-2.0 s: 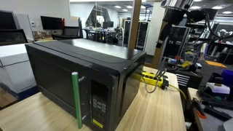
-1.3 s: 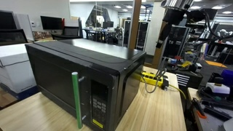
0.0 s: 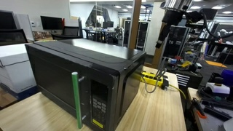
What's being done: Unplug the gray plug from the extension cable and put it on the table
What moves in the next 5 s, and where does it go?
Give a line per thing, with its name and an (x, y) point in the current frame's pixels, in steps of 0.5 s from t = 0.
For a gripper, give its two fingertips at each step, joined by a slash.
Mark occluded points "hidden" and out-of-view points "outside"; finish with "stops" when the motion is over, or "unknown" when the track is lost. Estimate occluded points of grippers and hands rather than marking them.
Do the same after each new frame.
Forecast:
black robot gripper: (158, 48)/(157, 47) (158, 49)/(157, 48) (160, 52)/(158, 51) (159, 55)/(158, 53) (161, 58)/(160, 56) (162, 62)/(160, 60) (161, 65)/(160, 63) (161, 69)/(159, 67) (160, 71)/(159, 68) (159, 72)/(158, 69) (157, 73)/(157, 70)

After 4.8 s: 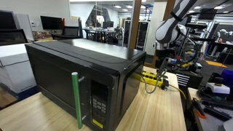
black robot gripper: (158, 72)/(157, 70) (157, 73)/(156, 70) (157, 73)/(156, 70) (157, 71)/(156, 68) (158, 68)/(157, 66) (159, 68)/(158, 65) (162, 70)/(160, 67) (162, 71)/(161, 68) (162, 71)/(161, 68) (161, 72)/(160, 69) (161, 73)/(160, 71)

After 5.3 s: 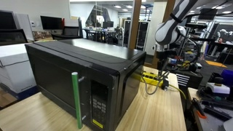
black robot gripper: (160, 74)/(159, 72) (160, 75)/(159, 73) (160, 75)/(159, 73) (160, 75)/(159, 72) (159, 72)/(158, 69) (159, 71)/(158, 69) (159, 71)/(159, 69) (160, 71)/(160, 70) (161, 71)/(160, 70) (161, 71)/(160, 69) (161, 69)/(161, 68)

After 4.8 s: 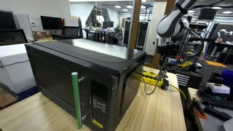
gray plug: (161, 72) (160, 70) (159, 63) (159, 61) (159, 60) (158, 61) (156, 63) (155, 65) (153, 66) (152, 68) (151, 68)
black robot gripper: (161, 70)/(161, 68) (161, 68)/(160, 67) (160, 61)/(159, 60) (159, 59)/(159, 58) (159, 58)/(159, 57) (159, 59)/(158, 58) (157, 61)/(156, 59) (155, 62)/(154, 61) (154, 64)/(153, 63) (153, 65)/(152, 64) (152, 65)/(151, 64)

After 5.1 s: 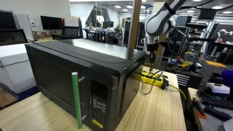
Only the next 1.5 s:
gray plug: (151, 68) (150, 68) (150, 74) (150, 74)
black robot gripper: (152, 65)/(151, 64) (150, 64)/(149, 63) (148, 61)/(145, 59) (148, 49)/(145, 48)

